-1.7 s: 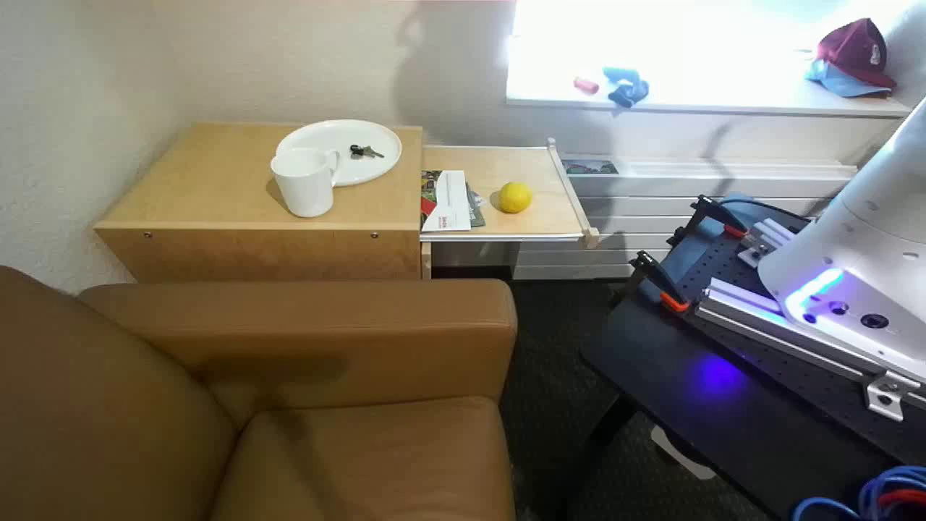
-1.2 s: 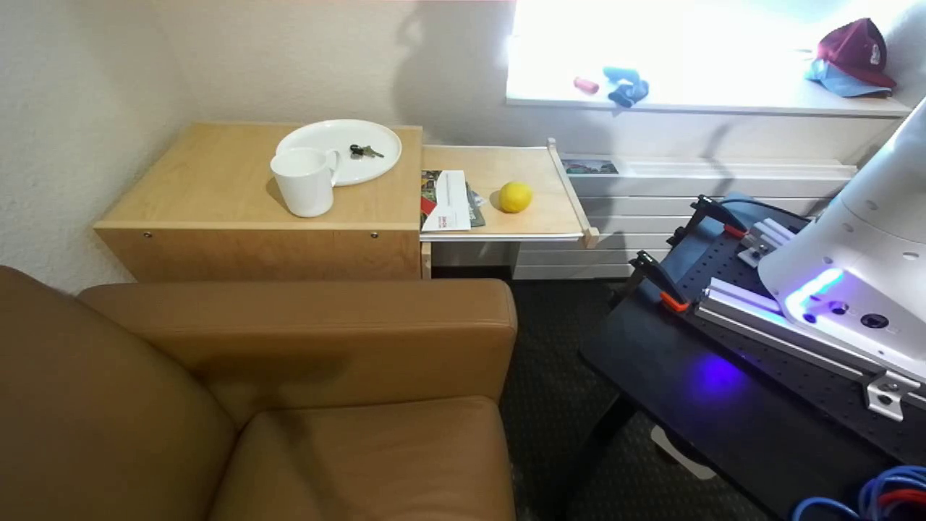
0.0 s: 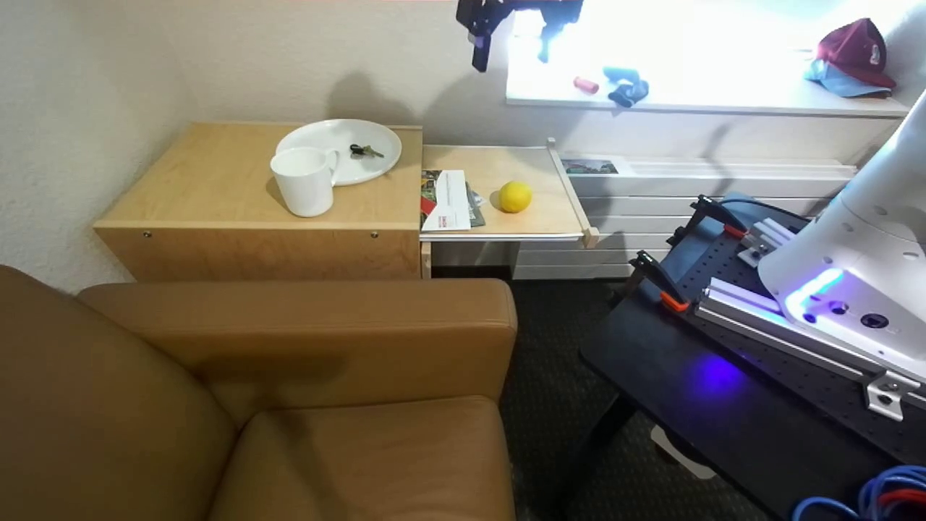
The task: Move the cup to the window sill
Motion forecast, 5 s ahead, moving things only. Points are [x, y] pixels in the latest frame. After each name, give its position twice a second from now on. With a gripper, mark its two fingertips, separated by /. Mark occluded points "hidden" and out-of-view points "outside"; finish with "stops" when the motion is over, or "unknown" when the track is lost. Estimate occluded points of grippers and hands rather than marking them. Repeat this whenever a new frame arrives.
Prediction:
white cup: [305, 182] [305, 182] [305, 182] [305, 182] [305, 182] [305, 182] [305, 182] [303, 180] [301, 176] [304, 163] [325, 109]
gripper: [535, 58]/[479, 65] [512, 133]/[451, 141] [418, 139]/[351, 126] [403, 153]/[345, 134] [354, 166]/[303, 140] [354, 176]/[310, 148] [334, 185]/[298, 153] [323, 193]/[295, 167] [310, 189]/[299, 179] [318, 188]/[317, 187] [304, 155]/[302, 154]

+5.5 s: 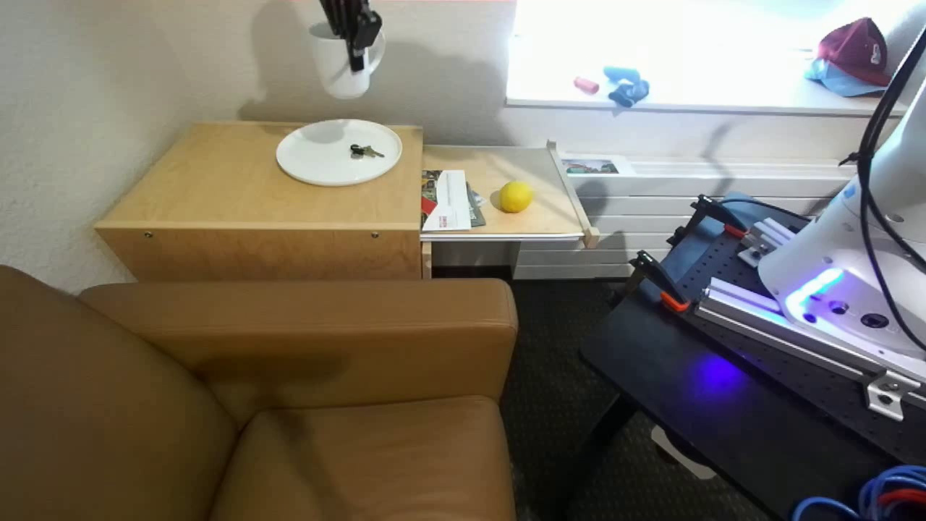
white cup: [344, 59] [452, 28] [540, 37] [619, 52] [608, 52] [597, 51] [587, 53] [581, 61] [575, 69] stops
gripper: [356, 69]/[354, 68] [455, 35]/[454, 34] [548, 41]/[547, 41] [625, 54]/[625, 53] [621, 54]/[622, 53] [593, 66]/[593, 65] [576, 48]/[577, 48] [565, 62]/[566, 62] [560, 69]/[562, 69] [556, 66]/[568, 65] [553, 32]/[579, 28]

